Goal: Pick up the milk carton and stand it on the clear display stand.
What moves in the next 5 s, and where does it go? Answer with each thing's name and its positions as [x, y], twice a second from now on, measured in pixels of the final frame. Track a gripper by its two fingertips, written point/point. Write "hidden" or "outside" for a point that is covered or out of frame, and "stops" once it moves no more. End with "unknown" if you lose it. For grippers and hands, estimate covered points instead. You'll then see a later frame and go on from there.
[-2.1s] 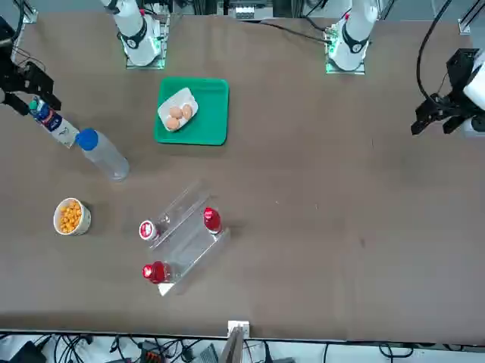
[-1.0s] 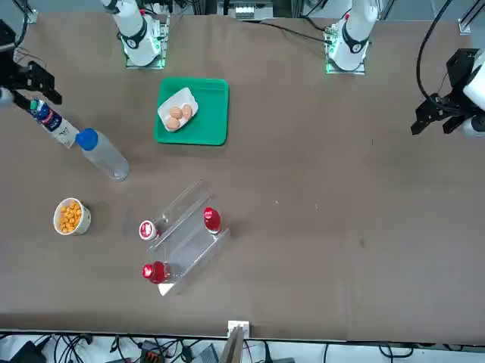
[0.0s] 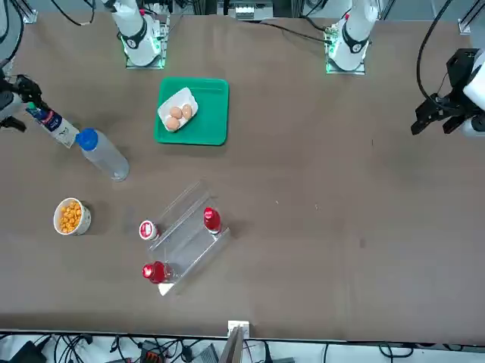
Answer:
blue and white milk carton: [54, 123] [54, 123] [54, 123] [54, 123] [54, 123] [54, 123] [54, 123] [54, 123] [54, 123] [44, 128] [31, 135]
left gripper: [46, 109]/[24, 130] [41, 105]/[21, 127] [40, 102]/[22, 125] [41, 100]/[25, 123] [42, 98]/[27, 121] [44, 96]/[30, 119] [46, 98]/[34, 120] [49, 99]/[37, 122] [49, 102]/[38, 123] outside outside

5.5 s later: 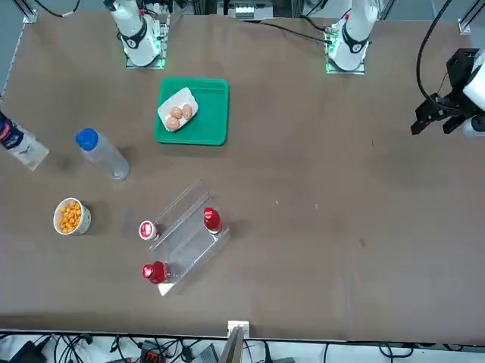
blue and white milk carton: [18, 141] [45, 168] [83, 185] [119, 193] [144, 199] [160, 208] [166, 216] [170, 222] stops
left gripper: outside [34, 141]/[14, 160] [77, 160]/[55, 177] [115, 172]/[95, 189] [141, 179]/[124, 198] [160, 188]/[144, 209] [166, 197]/[151, 218] [170, 203]/[155, 224] [173, 208]/[158, 229] [177, 207]/[160, 232] [178, 204]/[157, 234]

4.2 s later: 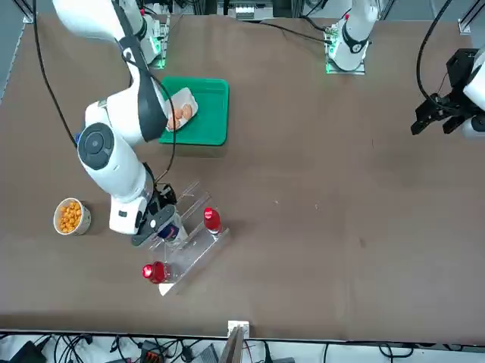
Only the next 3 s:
left gripper: [175, 209]/[160, 230] [180, 205]/[159, 234] [177, 203]/[155, 234] [148, 211]/[120, 232] [120, 201]/[88, 216] [91, 174]/[59, 184] [62, 147]/[30, 152]

